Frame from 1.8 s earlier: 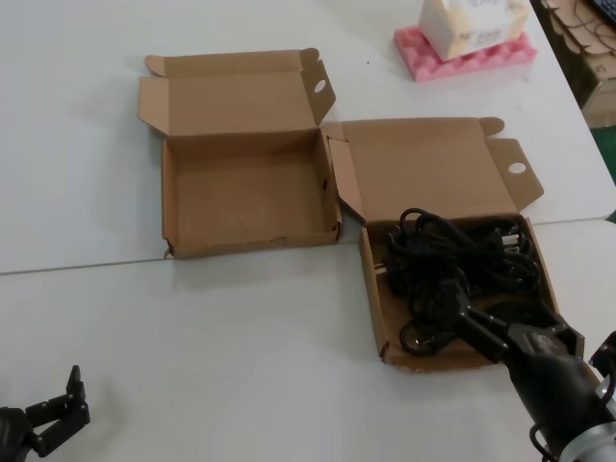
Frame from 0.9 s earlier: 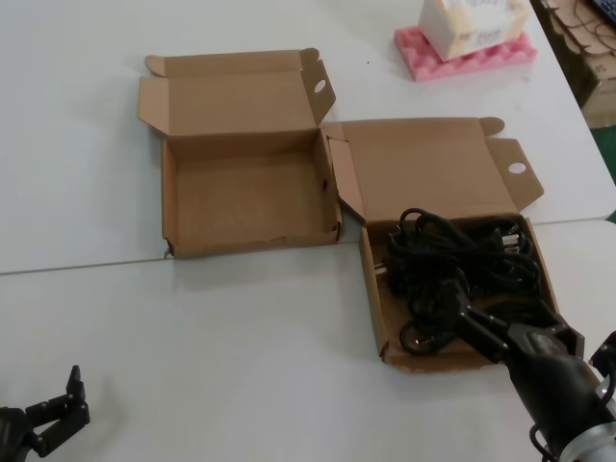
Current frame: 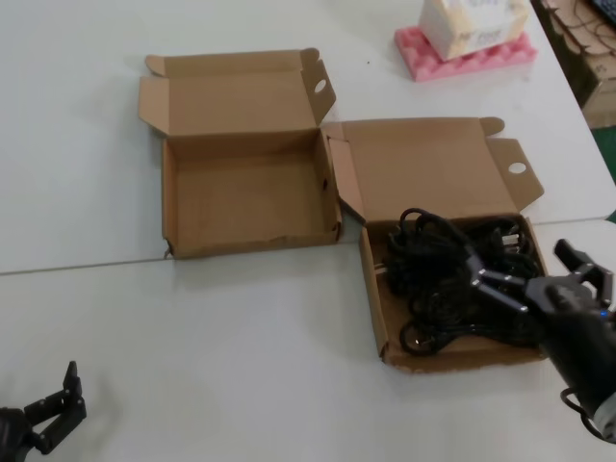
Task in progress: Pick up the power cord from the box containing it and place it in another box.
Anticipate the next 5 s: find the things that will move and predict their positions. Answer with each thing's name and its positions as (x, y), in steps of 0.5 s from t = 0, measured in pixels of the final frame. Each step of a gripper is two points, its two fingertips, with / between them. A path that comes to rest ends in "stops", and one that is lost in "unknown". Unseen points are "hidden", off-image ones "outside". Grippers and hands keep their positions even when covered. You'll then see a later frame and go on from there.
black bundled power cord: (456, 270) (456, 270) (456, 270) (456, 269) (462, 262) (469, 247) (462, 233) (449, 244) (443, 260) (459, 288) (459, 288)
black bundled power cord: (459, 246) (459, 246) (459, 246) (459, 246) (465, 245) (472, 238) (471, 224) (454, 243) (446, 263) (471, 281) (472, 282)
robot's left gripper: outside/(103, 347) (16, 342)/(92, 340) (40, 335)/(74, 335) (50, 334)/(65, 333) stops
robot's right gripper: (471, 252)/(564, 245) (441, 253)/(514, 185) (427, 268)/(480, 204) (439, 262)/(477, 218) (449, 247)/(468, 226) (470, 233)/(483, 220) (460, 211)/(475, 199) (424, 181)/(438, 176) (449, 253)/(463, 248) (465, 258)/(486, 249) (470, 265)/(513, 248)

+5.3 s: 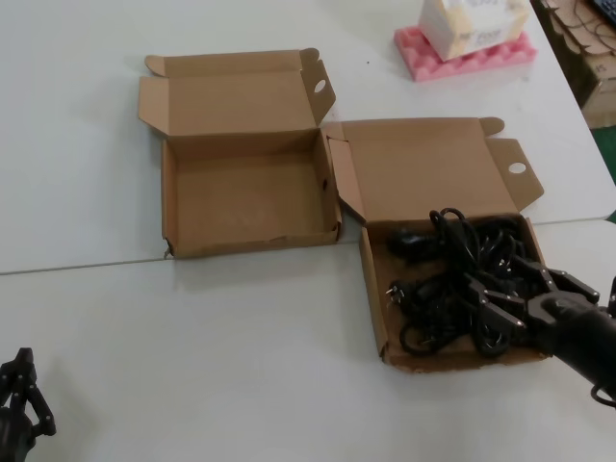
black bundled power cord: (459, 288) (459, 288) (466, 279) (465, 202) (438, 171) (383, 150) (338, 166) (295, 192) (252, 218) stops
black bundled power cord: (472, 282) (472, 282) (480, 276) (487, 259) (477, 256) (445, 254) (439, 253) stops
robot's left gripper: (53, 333)/(63, 333) (53, 333)/(63, 333) (53, 333)/(63, 333) (53, 333)/(63, 333) (53, 333)/(63, 333) (53, 333)/(63, 333) (53, 333)/(63, 333) (53, 333)/(63, 333) (53, 333)/(63, 333) (52, 334)/(64, 333) (38, 336)/(76, 335)
robot's right gripper: (476, 278)/(518, 262) (481, 283)/(511, 272) (485, 270)/(495, 266) (494, 204)/(501, 202) (498, 168)/(505, 166) (412, 140)/(419, 139) (278, 142)/(285, 141) (235, 169)/(246, 167) (286, 64)/(319, 62) (364, 32)/(428, 29) (381, 98)/(462, 98)

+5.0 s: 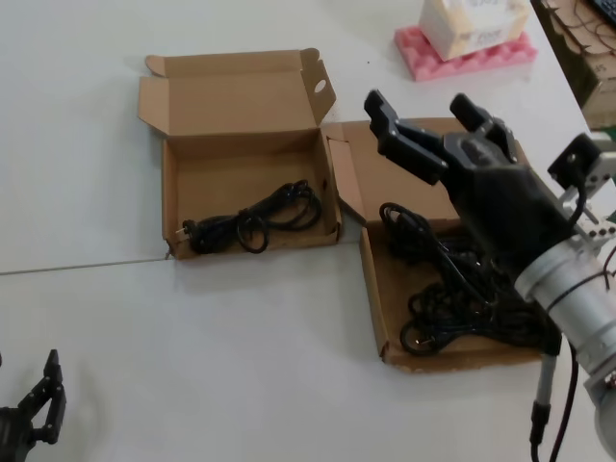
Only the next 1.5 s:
robot's left gripper: (38, 336)/(76, 335) (19, 341)/(90, 339) (0, 348)/(103, 346) outside/(106, 349)
robot's right gripper: (381, 98)/(462, 98) (403, 156)/(485, 161) (425, 210)/(506, 219) (447, 262)/(528, 275)

